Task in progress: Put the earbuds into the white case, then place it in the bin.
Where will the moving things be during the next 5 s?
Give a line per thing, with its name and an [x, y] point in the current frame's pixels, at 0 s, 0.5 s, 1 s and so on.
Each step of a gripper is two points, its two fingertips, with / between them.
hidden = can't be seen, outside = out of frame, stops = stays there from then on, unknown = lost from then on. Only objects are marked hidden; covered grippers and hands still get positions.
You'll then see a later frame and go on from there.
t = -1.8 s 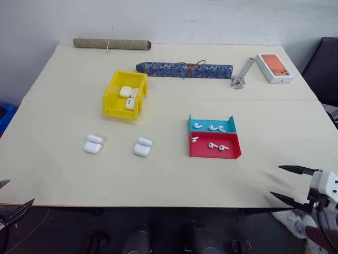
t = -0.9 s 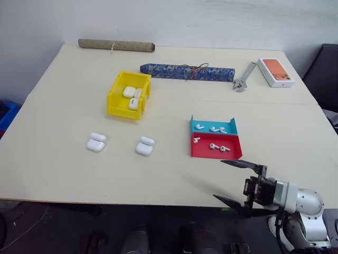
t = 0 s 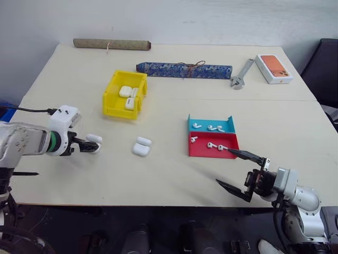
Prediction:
white earbud case: [93, 144] [93, 143] [94, 142] [96, 136] [123, 142] [162, 163] [163, 164] [163, 166] [163, 167] [162, 167] [155, 160]
white earbud: [222, 148] [222, 147] [222, 147] [223, 147] [225, 148] [226, 148] [229, 149] [228, 148] [228, 148] [228, 148] [229, 138]
left gripper: [99, 148]/[90, 142] [104, 149]/[93, 140] [104, 147]/[94, 141] [106, 142]/[96, 135] [135, 153]/[124, 136] [174, 180]/[164, 151] [173, 179]/[164, 152] [173, 180]/[163, 154] [173, 182]/[163, 156] [172, 182]/[163, 155] [165, 176]/[157, 149]
right gripper: [215, 179]/[226, 149] [214, 178]/[226, 149] [213, 174]/[226, 145] [213, 171]/[228, 142] [230, 175]/[244, 149] [246, 173]/[258, 149] [231, 157]/[237, 134] [229, 155]/[234, 138] [228, 153]/[230, 141] [228, 151]/[229, 144] [225, 141]/[227, 134]

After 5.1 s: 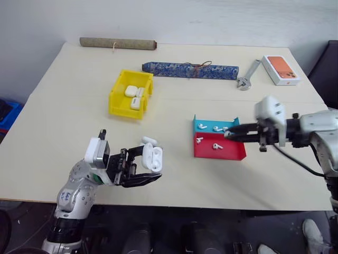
white earbud case: [153, 158] [165, 143] [166, 141] [167, 142] [166, 144] [159, 150] [154, 151] [157, 152] stops
white earbud: [229, 134] [190, 122] [175, 129] [174, 135] [173, 138] [164, 144] [158, 146] [160, 146] stops
left gripper: [162, 175]/[155, 147] [173, 160]/[166, 133] [175, 158]/[168, 131] [176, 159]/[169, 133] [175, 162]/[168, 134] [168, 166]/[160, 139] [163, 166]/[155, 141] [165, 167]/[158, 142] stops
right gripper: [224, 138]/[226, 130] [184, 127]/[186, 115] [170, 133]/[173, 122] [171, 139]/[173, 128] [171, 144]/[174, 126] [225, 154]/[234, 130] [248, 140]/[263, 119] [226, 122]/[233, 111] [223, 127]/[227, 118] [224, 131]/[226, 123] [223, 130]/[225, 122]

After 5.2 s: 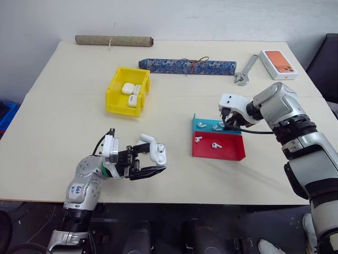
white earbud: [222, 125] hidden hidden hidden hidden hidden [232, 131] stops
right gripper: [223, 129]/[225, 122] [221, 130]/[223, 122] [218, 130]/[222, 122] [219, 130]/[223, 123] [221, 129]/[225, 124] [223, 129]/[226, 124] [222, 128]/[226, 122] [216, 131]/[219, 120] [213, 131]/[214, 121] stops

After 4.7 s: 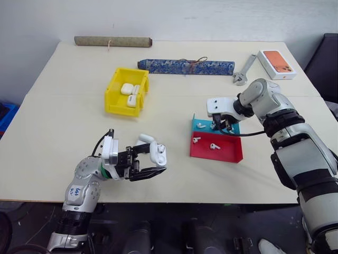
white earbud case: [158, 154] [158, 154] [150, 149] [155, 132] [166, 123] [171, 124] [172, 126] [172, 128] [180, 136] [179, 133] [148, 95]
white earbud: [161, 149] [161, 149] [154, 143] [160, 127] [170, 118] [174, 119] [175, 121] [175, 123] hidden hidden hidden
white earbud: [214, 126] [214, 126] [214, 105] [195, 104] [178, 115] [175, 122] [176, 126] [176, 131] hidden hidden hidden
left gripper: [166, 168]/[158, 144] [166, 168]/[158, 144] [158, 163]/[151, 139] [164, 147]/[156, 124] [175, 138]/[166, 115] [179, 138]/[170, 115] [179, 139]/[171, 117] [179, 140]/[172, 119] [185, 148]/[180, 126] [184, 144]/[178, 123] [155, 101]/[143, 90]
right gripper: [213, 130]/[214, 123] [213, 129]/[213, 124] [212, 109]/[214, 102] [192, 107]/[196, 100] [175, 117]/[179, 111] [174, 125]/[178, 118] [186, 130]/[189, 122] [198, 135]/[200, 125] [186, 136]/[187, 130] [200, 132]/[200, 129] [224, 135]/[237, 118]

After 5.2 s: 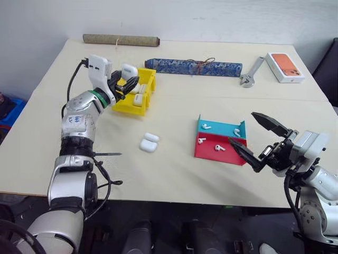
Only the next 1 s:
white earbud case: [129, 73] [125, 89] [123, 105]
left gripper: [139, 77]/[123, 71] [126, 111]/[113, 99] [115, 151]/[104, 129]
right gripper: [228, 138]/[251, 113] [230, 146]/[249, 121] [237, 155]/[251, 129]

